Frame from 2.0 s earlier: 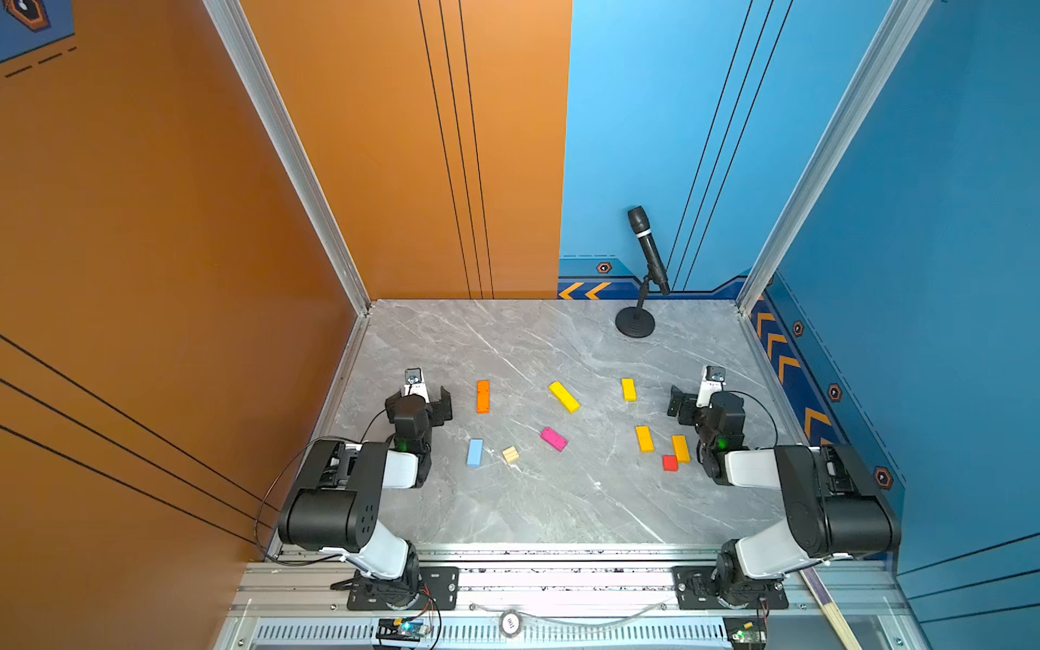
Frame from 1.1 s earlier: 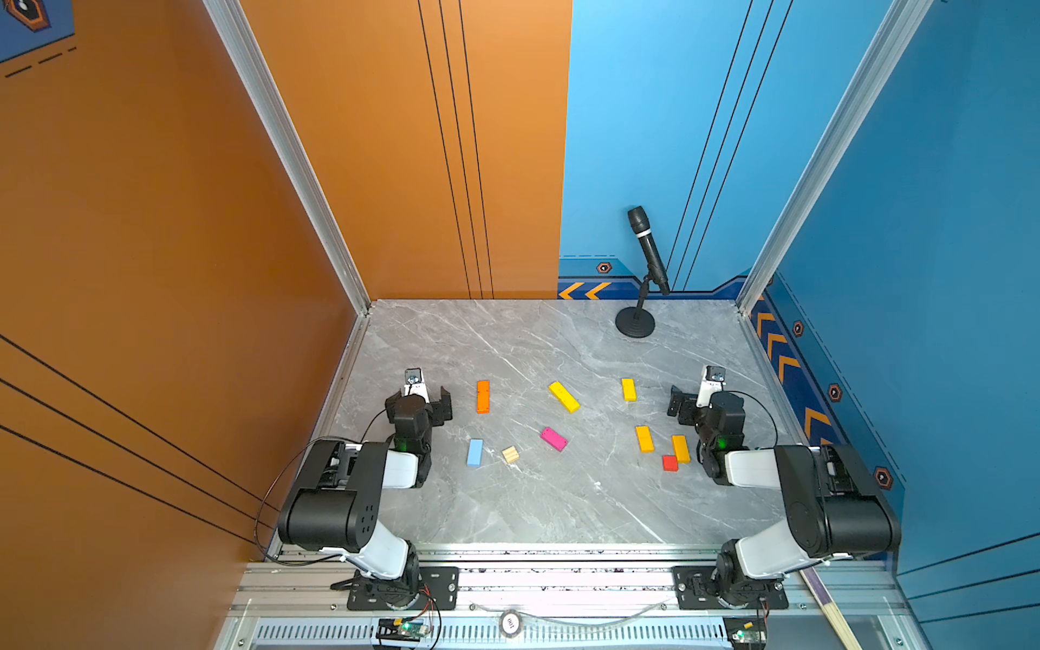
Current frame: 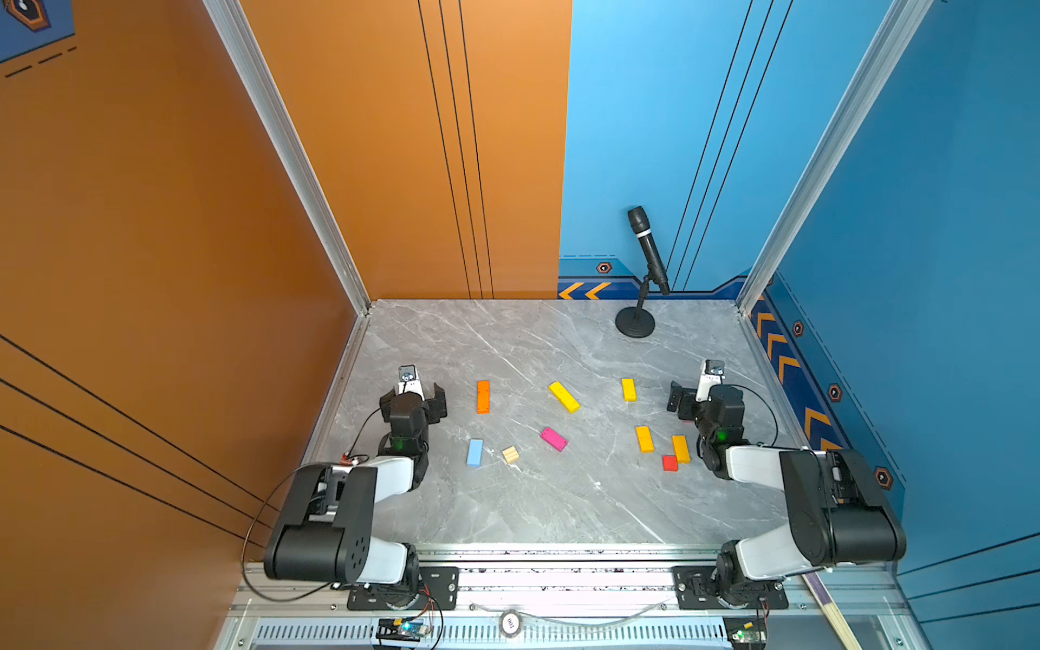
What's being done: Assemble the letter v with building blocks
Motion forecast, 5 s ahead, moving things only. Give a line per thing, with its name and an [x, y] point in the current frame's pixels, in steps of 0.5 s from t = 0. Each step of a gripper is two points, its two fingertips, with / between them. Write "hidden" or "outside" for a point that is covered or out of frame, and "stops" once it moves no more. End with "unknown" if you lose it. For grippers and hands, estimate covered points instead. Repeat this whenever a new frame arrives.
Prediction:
robot's left gripper: [397, 391]/[435, 386] [404, 365]/[440, 363] [451, 377]/[483, 380] [466, 387]/[492, 389] [467, 391]/[494, 391] [469, 397]/[495, 397] [475, 396]/[490, 395] [473, 396]/[484, 394] [469, 398]/[484, 393] [462, 391]/[492, 381] [446, 350]/[480, 339]
robot's right gripper: [673, 384]/[713, 387] [675, 364]/[719, 365] [633, 369]/[674, 360] [599, 375]/[635, 364] [595, 375]/[631, 365] [595, 375]/[631, 365] [595, 375]/[631, 365] [594, 376]/[630, 367] [592, 378]/[628, 370] [588, 383]/[623, 373] [554, 398]/[588, 380]

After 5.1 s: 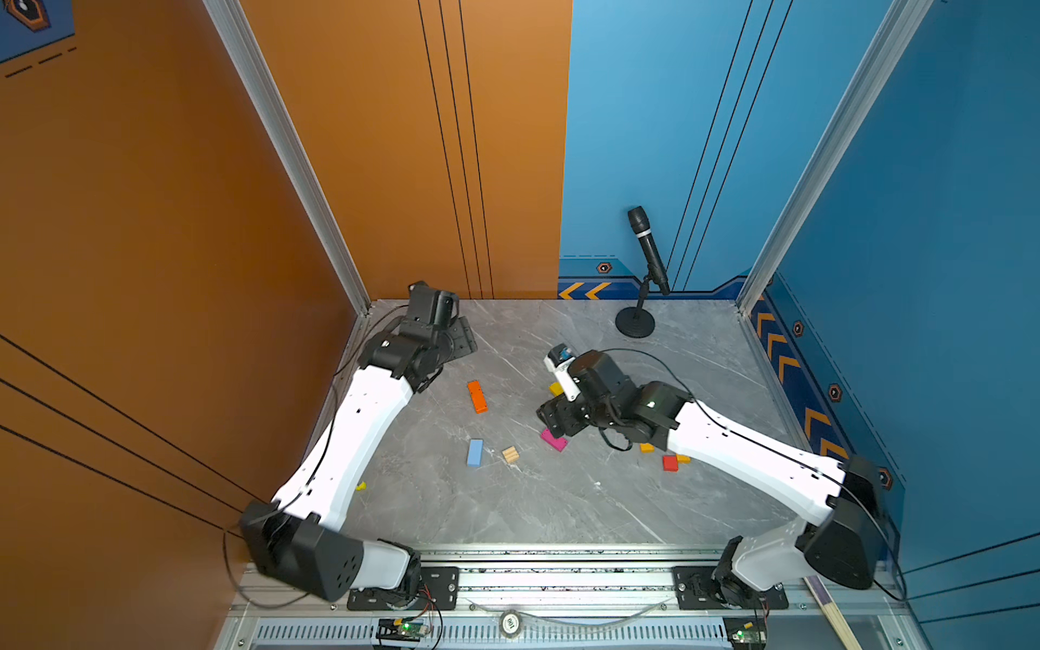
light blue block: [474, 453] [474, 453] hidden [474, 453] [475, 453] [477, 453] [479, 450] [487, 439] [488, 435] hidden hidden
robot's left gripper: [434, 346]/[467, 334] [390, 377]/[424, 362] [380, 392]/[416, 377] [383, 406]/[420, 390] [382, 408]/[418, 392] [382, 412]/[418, 397] [381, 413]/[417, 397] [386, 415]/[421, 399] stops
robot's right gripper: [538, 414]/[569, 395] [473, 459]/[499, 439] [465, 458]/[490, 442] [472, 448]/[496, 435] [467, 448]/[491, 436] [471, 456]/[491, 445] [479, 450]/[487, 446] [489, 439]/[498, 436] [488, 435]/[496, 431] [484, 430]/[492, 427] [482, 427]/[491, 424]

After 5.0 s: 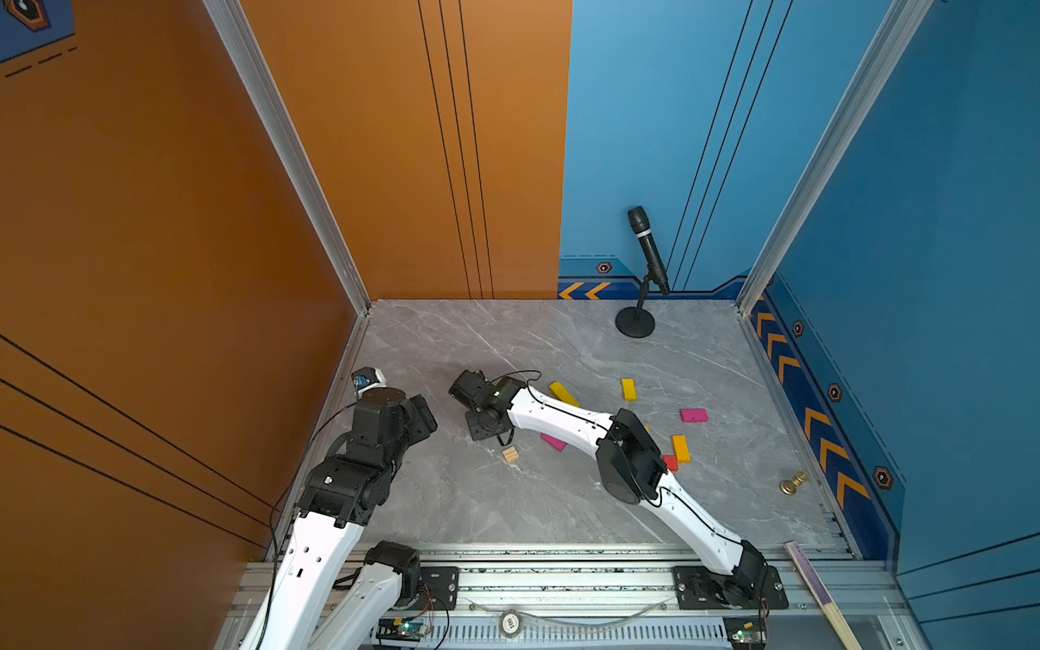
robot's left gripper: [390, 418]/[424, 402] [390, 417]/[424, 401] [390, 418]/[424, 402] [389, 418]/[424, 402] [388, 419]/[422, 402] [387, 419]/[422, 402] [387, 419]/[421, 402] [388, 419]/[422, 403] [417, 424]/[439, 414] [443, 454]/[464, 445] [445, 454]/[465, 445]
robot's right gripper: [483, 428]/[491, 425] [484, 426]/[492, 423] [482, 424]/[491, 422] [481, 425]/[492, 421] [478, 423]/[493, 419] [479, 423]/[491, 420] [474, 424]/[499, 416] [467, 418]/[504, 407] [518, 409]/[533, 404] [523, 455]/[532, 450] [509, 468]/[528, 457]

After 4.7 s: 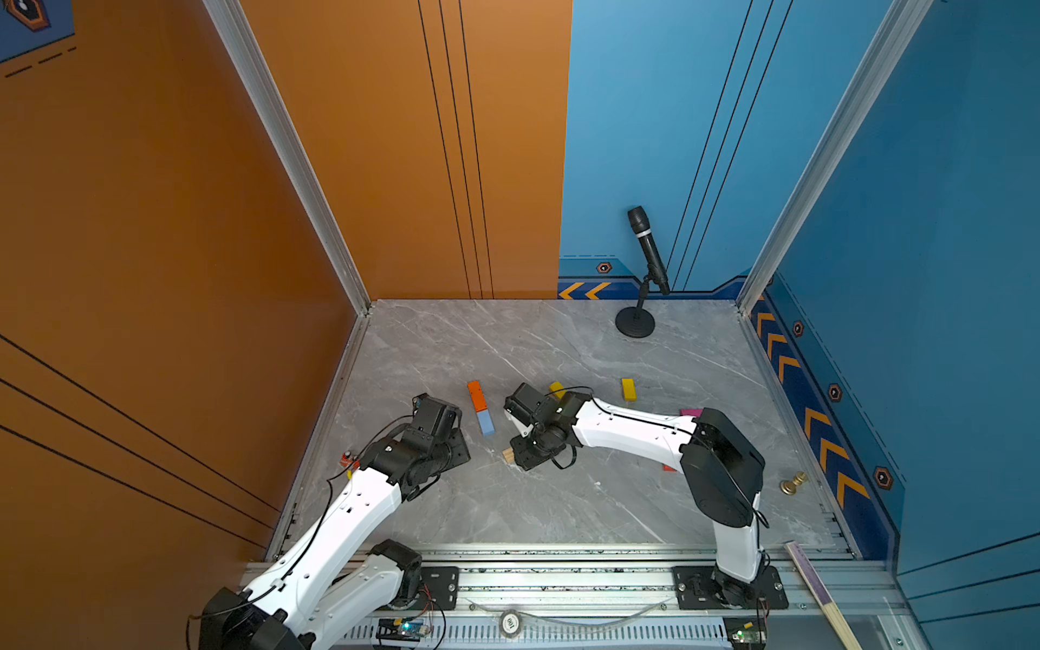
robot's right gripper: [517, 462]/[530, 455] [500, 464]/[519, 453] [507, 464]/[525, 451] [505, 461]/[518, 451] [501, 457]/[511, 450] [491, 451]/[501, 445] [488, 446]/[498, 442] stops

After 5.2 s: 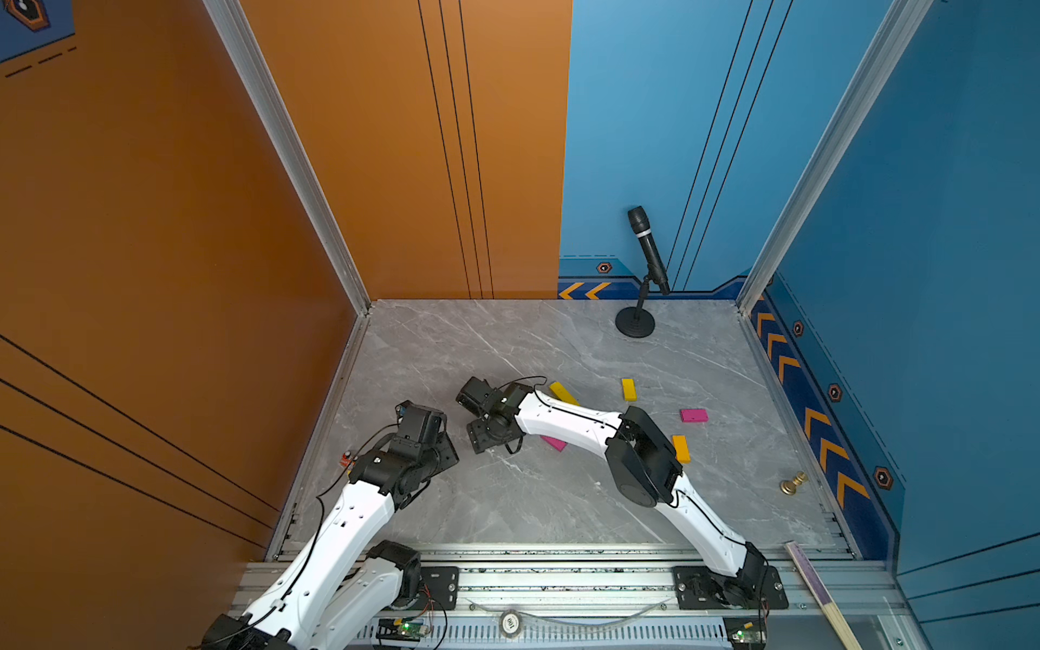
robot's left gripper: [431, 459]/[451, 448] [431, 459]/[452, 448] [456, 444]/[457, 443] [469, 434]/[470, 434] [475, 423]/[476, 423] [476, 422]/[477, 422] [476, 421]/[477, 421] [468, 423]/[468, 423] [447, 410]/[447, 409] [441, 413]/[441, 413] [439, 415]/[439, 415]
robot's right gripper: [479, 442]/[506, 432] [478, 434]/[515, 422] [514, 385]/[525, 385] [528, 386]/[528, 386] [530, 389]/[530, 389] [530, 391]/[531, 391] [530, 391]/[531, 391] [532, 391]/[534, 391] [551, 426]/[580, 420] [550, 450]/[583, 435] [545, 449]/[574, 433]

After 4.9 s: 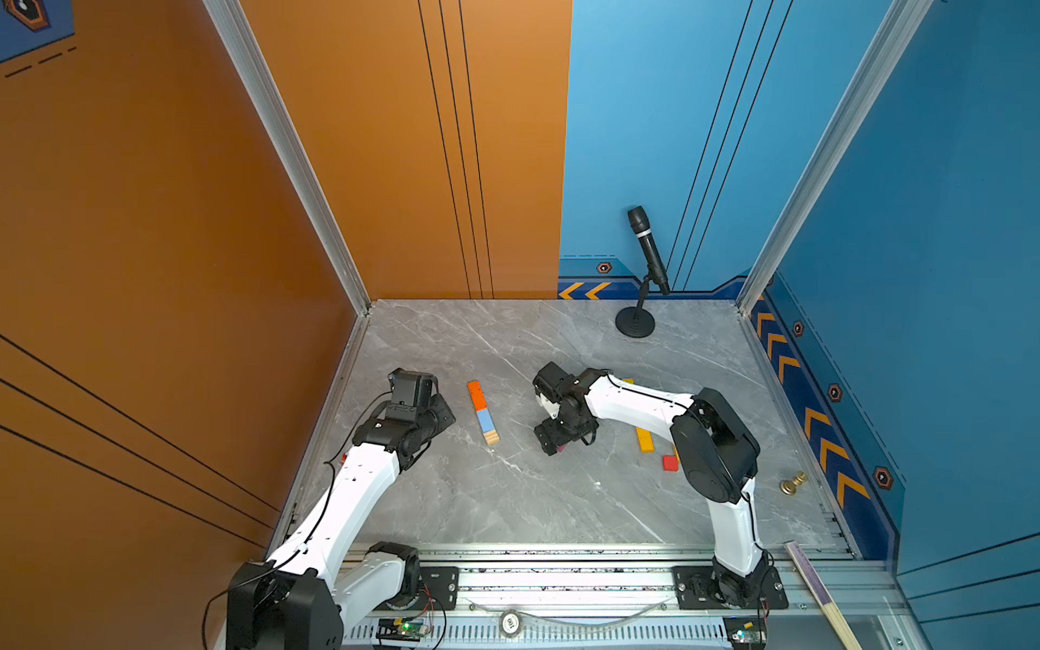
magenta block: [554, 439] [554, 439] [547, 430] [533, 420] [526, 418] [518, 415] stops
robot's left gripper: [439, 415]/[440, 415] [438, 417]/[438, 416] [438, 419]/[438, 419] [436, 424]/[437, 423] [434, 423]/[434, 423] [433, 424]/[433, 424] [432, 423]/[433, 423] [441, 430]/[441, 430] [474, 449]/[474, 448] stops
robot's right gripper: [545, 449]/[574, 433] [547, 446]/[563, 436] [539, 430]/[548, 428] [524, 417]/[533, 419] [514, 413]/[534, 419] [508, 418]/[521, 423] [508, 417]/[523, 422] [522, 376]/[538, 380] [517, 384]/[532, 387] [513, 397]/[528, 399] [513, 405]/[526, 406]

